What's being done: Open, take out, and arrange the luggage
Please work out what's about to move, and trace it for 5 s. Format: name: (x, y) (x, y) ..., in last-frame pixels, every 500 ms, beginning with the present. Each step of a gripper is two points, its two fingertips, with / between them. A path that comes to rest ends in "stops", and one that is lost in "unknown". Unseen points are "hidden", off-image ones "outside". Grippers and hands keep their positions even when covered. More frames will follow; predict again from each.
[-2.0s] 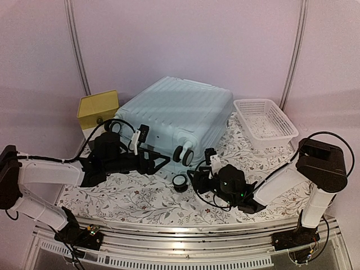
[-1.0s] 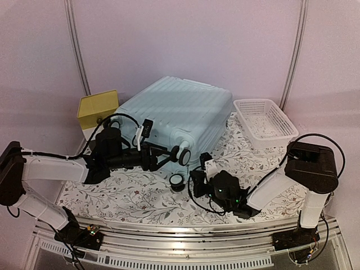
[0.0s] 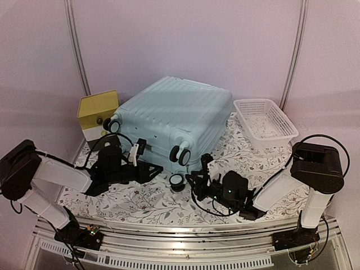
robot's left gripper: (158, 167)/(162, 168) (173, 168)/(173, 168) (176, 169)/(176, 169) (178, 169)/(178, 169) (179, 171)/(180, 171) (174, 165)/(174, 165) (157, 151)/(164, 155) (168, 141)/(185, 146) (179, 145)/(199, 151) (189, 154)/(201, 159) (189, 153)/(200, 158)
robot's right gripper: (187, 175)/(192, 172) (186, 171)/(192, 169) (184, 170)/(189, 167) (181, 169)/(187, 167) (186, 167)/(186, 167) (196, 168)/(196, 168) (203, 168)/(204, 168) (204, 168)/(204, 167) (204, 168)/(204, 168) (205, 168)/(205, 167) (213, 161)/(213, 161)

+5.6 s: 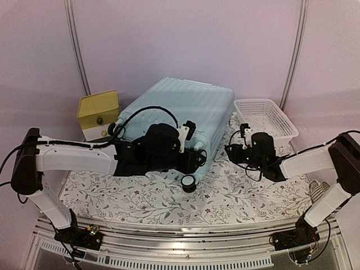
robot's left gripper: (194, 156)/(205, 160) (187, 146)/(205, 156) (129, 120)/(146, 122) (110, 121)/(126, 119) (106, 120)/(122, 118) (101, 117)/(119, 115) (98, 119)/(116, 116) (105, 123)/(122, 123) (109, 128)/(125, 129) (114, 134)/(126, 134) (123, 146)/(132, 146)
robot's right gripper: (225, 148)/(233, 148) (227, 142)/(245, 141) (221, 131)/(242, 134) (221, 122)/(242, 128) (219, 127)/(240, 130) (219, 127)/(240, 131) (219, 127)/(240, 130) (220, 121)/(240, 125) (218, 125)/(238, 129) (219, 120)/(238, 127) (224, 116)/(241, 124)

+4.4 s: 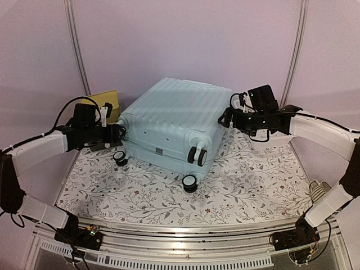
light blue hard-shell suitcase: (178, 128) (180, 129) (187, 133) (188, 134) (188, 134) (188, 134) (188, 134) (190, 133) (190, 134) (184, 140) (184, 140)
robot's left gripper: (113, 133)/(125, 133) (120, 143)/(129, 144) (135, 164)/(145, 164) (126, 151)/(142, 153) (110, 133)/(127, 129) (115, 142)/(129, 136) (123, 147)/(134, 142) (128, 150)/(139, 146) (133, 164)/(146, 162) (146, 189)/(160, 191) (130, 170)/(145, 169)
robot's right gripper: (219, 120)/(238, 127) (222, 117)/(240, 125) (223, 117)/(239, 124) (222, 117)/(238, 125) (225, 115)/(242, 122) (226, 117)/(242, 123) (225, 117)/(241, 123) (222, 120)/(238, 126) (220, 113)/(234, 118) (213, 107)/(231, 108) (235, 104)/(256, 109)

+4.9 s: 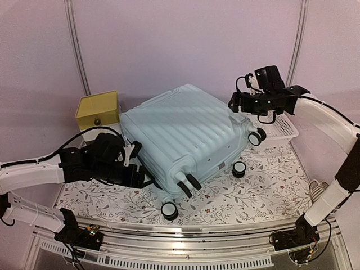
light blue hard-shell suitcase: (184, 140) (184, 140) (184, 140) (184, 138) (183, 137) (182, 136) (182, 134) (183, 133) (183, 132) stops
robot's left gripper: (140, 179)/(154, 180) (121, 160)/(135, 158) (131, 159)/(143, 157) (132, 163)/(143, 161) (146, 171)/(158, 170) (131, 153)/(144, 151) (116, 144)/(130, 141) (114, 145)/(128, 142) (114, 145)/(129, 142) (116, 148)/(130, 146) (127, 139)/(138, 140)
robot's right gripper: (229, 105)/(249, 108) (242, 116)/(260, 126) (236, 139)/(250, 152) (230, 128)/(239, 142) (239, 110)/(247, 123) (223, 119)/(236, 122) (206, 170)/(218, 157) (210, 173)/(217, 166) (217, 150)/(225, 144) (217, 118)/(226, 115) (219, 108)/(228, 107)

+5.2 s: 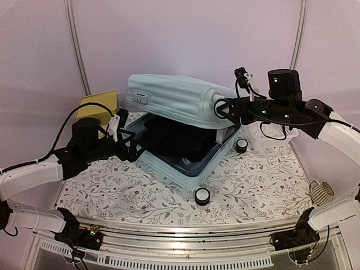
light blue hard-shell suitcase: (183, 128) (183, 128) (183, 128) (183, 128) (183, 128) (183, 127) (183, 124) (184, 123) (184, 121) stops
robot's left gripper: (135, 135)/(149, 143) (133, 123)/(148, 144) (140, 119)/(154, 144) (150, 118)/(161, 142) (161, 101)/(173, 124) (166, 85)/(176, 104) (169, 85)/(178, 103) (170, 82)/(179, 100) (170, 79)/(180, 96) (170, 76)/(181, 93) (169, 75)/(181, 92)
robot's right gripper: (219, 108)/(228, 107) (220, 107)/(229, 106) (220, 107)/(229, 106) (221, 107)/(229, 106) (221, 106)/(229, 106) (223, 101)/(231, 102) (238, 98)/(254, 97) (242, 125)/(259, 114) (237, 126)/(257, 111) (235, 132)/(254, 113) (232, 125)/(254, 109)

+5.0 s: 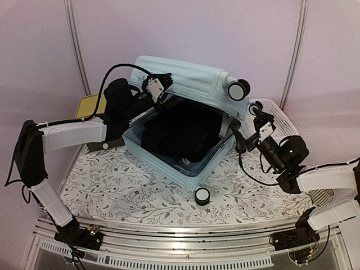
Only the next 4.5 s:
light blue hard-shell suitcase: (184, 120) (184, 119) (186, 116) (189, 113) (191, 111) (191, 111) (191, 111) (191, 111) (190, 111) (188, 110)
robot's left gripper: (169, 75)/(180, 91) (169, 74)/(181, 90) (169, 73)/(181, 88) (150, 87)/(164, 104) (149, 119)/(159, 135) (147, 127)/(151, 145) (139, 130)/(139, 144) (141, 148)/(139, 159) (148, 165)/(147, 168) (164, 173)/(164, 174)
robot's right gripper: (232, 125)/(254, 109) (224, 116)/(246, 102) (228, 101)/(232, 99) (243, 76)/(244, 75) (248, 69)/(249, 69) (246, 68)/(247, 67) (245, 68)/(246, 67) (245, 68)/(246, 67) (241, 64)/(242, 64) (228, 58)/(232, 57)

